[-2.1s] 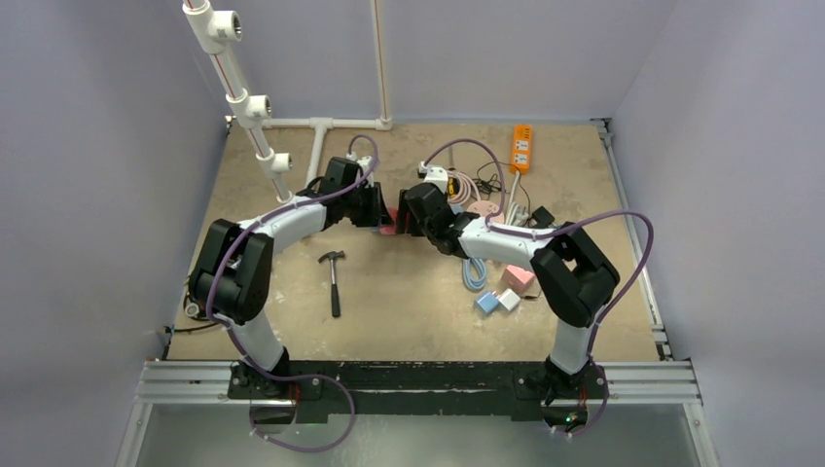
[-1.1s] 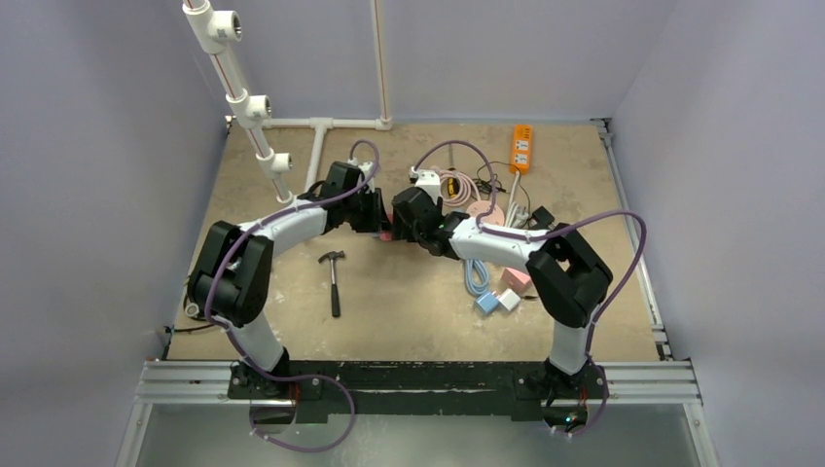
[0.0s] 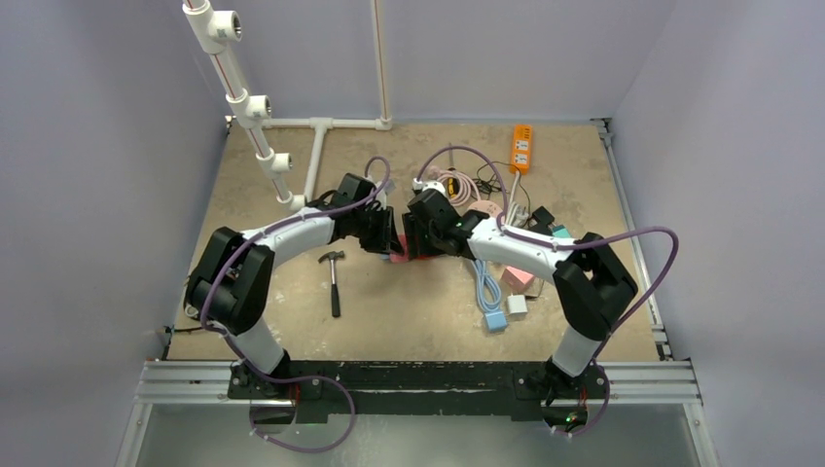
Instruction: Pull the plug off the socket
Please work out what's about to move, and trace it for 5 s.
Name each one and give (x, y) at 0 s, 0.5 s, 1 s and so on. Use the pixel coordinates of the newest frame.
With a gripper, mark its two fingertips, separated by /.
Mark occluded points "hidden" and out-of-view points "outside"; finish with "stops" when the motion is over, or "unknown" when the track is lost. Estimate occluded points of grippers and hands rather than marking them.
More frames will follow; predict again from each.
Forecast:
light blue power strip: (416, 253) (416, 242) (416, 234) stops
flat pink plug: (400, 248) (399, 237) (398, 230) stops
robot's left gripper: (399, 253)/(403, 252) (397, 237)/(402, 236) stops
robot's right gripper: (410, 251)/(433, 246) (407, 235)/(430, 230) (410, 229)/(432, 224) (409, 228)/(431, 224) (405, 228)/(428, 225) (412, 228)/(434, 225) (409, 230)/(432, 227) (405, 229)/(428, 227) (412, 230)/(435, 227) (406, 233)/(429, 231) (403, 233)/(427, 232)

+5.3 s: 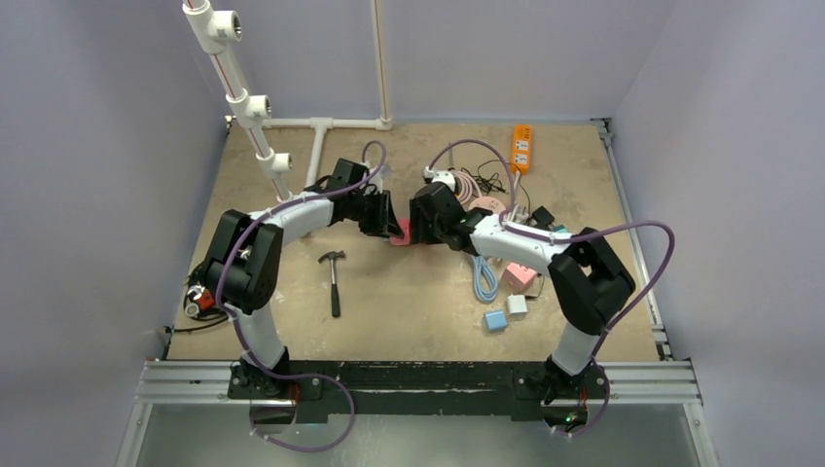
red cube plug: hidden hidden hidden hidden hidden hidden hidden (470, 203) (504, 215) (505, 218) (505, 222)
robot's right gripper: (412, 233)/(435, 232) (411, 235)/(434, 234) (406, 235)/(430, 234) (412, 235)/(435, 234) (410, 238)/(433, 237) (405, 238)/(429, 237) (403, 230)/(427, 230) (431, 216)/(454, 219) (499, 216)/(519, 225) (493, 216)/(519, 229) (496, 214)/(528, 225)

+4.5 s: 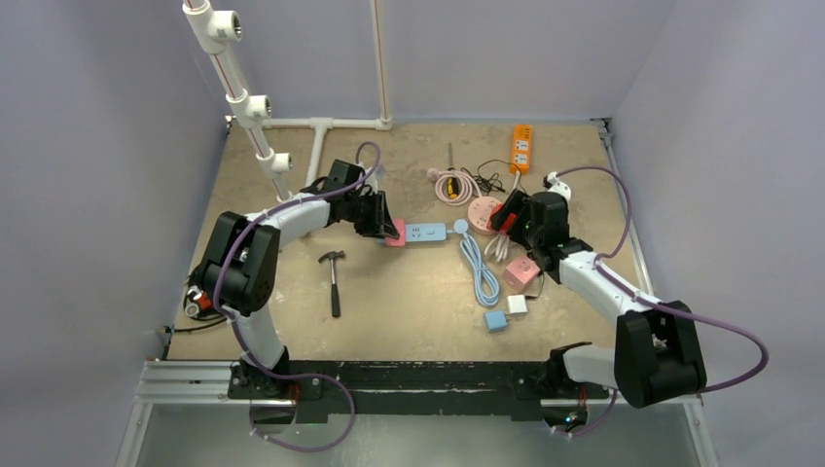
flat pink plug: (396, 232) (394, 229) (394, 227) (393, 231) hidden hidden hidden (414, 225) stops
robot's left gripper: (392, 236)/(397, 235) (382, 235)/(399, 232) (363, 220)/(391, 219) (338, 204)/(367, 200) (337, 206)/(366, 201) (338, 206)/(366, 201) (339, 207)/(367, 202) (341, 207)/(369, 202) (344, 209)/(371, 205) stops
robot's right gripper: (493, 216)/(519, 229) (496, 214)/(528, 226) (445, 212)/(479, 212) (377, 227)/(409, 223) (379, 233)/(411, 230) (386, 230)/(411, 228) (407, 218)/(429, 218) (405, 212)/(430, 213) (404, 218)/(427, 218) (405, 218)/(415, 218) (406, 222)/(411, 222)

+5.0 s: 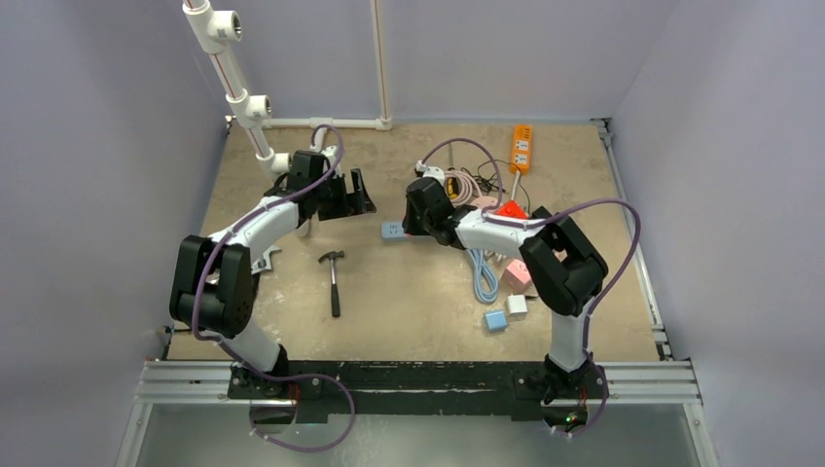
flat pink plug: (414, 226) (419, 210) (420, 209) (421, 209) (423, 212) (423, 217) (423, 220) (427, 212) (428, 205) (477, 209) (495, 242)
robot's left gripper: (349, 213)/(375, 208) (369, 216)/(390, 211) (392, 220)/(402, 218) (395, 220)/(400, 219) (395, 223)/(401, 221) (394, 227)/(400, 225) (391, 230)/(397, 228) (384, 230)/(391, 228) (380, 230)/(381, 229) (372, 223)/(393, 223) (347, 196)/(377, 203)
robot's right gripper: (406, 222)/(411, 222) (413, 210)/(418, 211) (414, 212)/(420, 212) (416, 212)/(421, 212) (417, 216)/(422, 216) (418, 219)/(423, 220) (418, 223)/(423, 224) (419, 216)/(424, 217) (421, 208)/(426, 209) (469, 213)/(474, 214) (486, 238)/(491, 240)

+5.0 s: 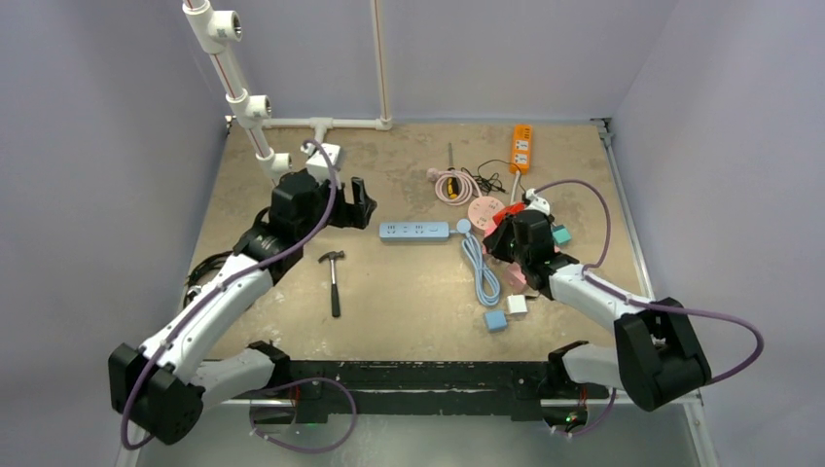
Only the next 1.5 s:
red cube plug: (509, 217) (519, 223) (521, 234) (525, 243)
robot's left gripper: (344, 196)/(375, 203) (297, 212)/(338, 215) (262, 210)/(307, 206) (230, 212)/(279, 205)
robot's right gripper: (485, 239)/(491, 241) (479, 231)/(509, 243) (505, 194)/(540, 206) (550, 176)/(590, 181)

